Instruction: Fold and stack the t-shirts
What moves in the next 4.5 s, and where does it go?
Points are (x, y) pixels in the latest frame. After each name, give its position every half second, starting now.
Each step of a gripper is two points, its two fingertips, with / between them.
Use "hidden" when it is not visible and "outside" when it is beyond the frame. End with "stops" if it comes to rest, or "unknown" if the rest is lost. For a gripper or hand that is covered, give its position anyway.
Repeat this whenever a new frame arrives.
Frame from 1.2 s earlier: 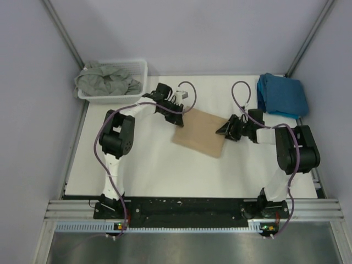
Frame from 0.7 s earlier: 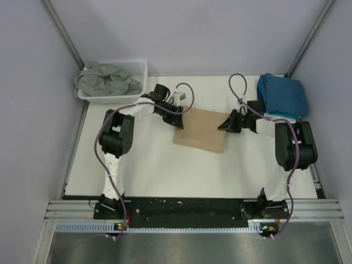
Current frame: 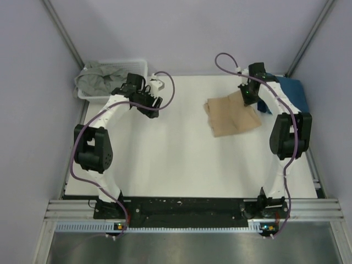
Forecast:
folded tan t-shirt: (233, 114) (248, 103) (259, 93) (268, 86) (276, 85) (279, 86) (282, 87) stops
robot's left gripper: (150, 109)/(158, 116) (147, 112)/(155, 118) (145, 113)/(154, 119) (144, 113)/(153, 119) (143, 113)/(152, 119) (141, 115)/(150, 121) (140, 116)/(149, 122) (140, 116)/(148, 122) (133, 122)/(143, 129) (124, 130)/(140, 135)
robot's right gripper: (247, 105)/(247, 105) (261, 89)/(262, 89) (274, 73)/(275, 73) (280, 69)/(281, 69) (295, 73)/(296, 72) (300, 78)/(300, 78) (305, 80)/(305, 79) (303, 80)/(324, 73) (262, 73)/(285, 66) (241, 123)/(260, 120)

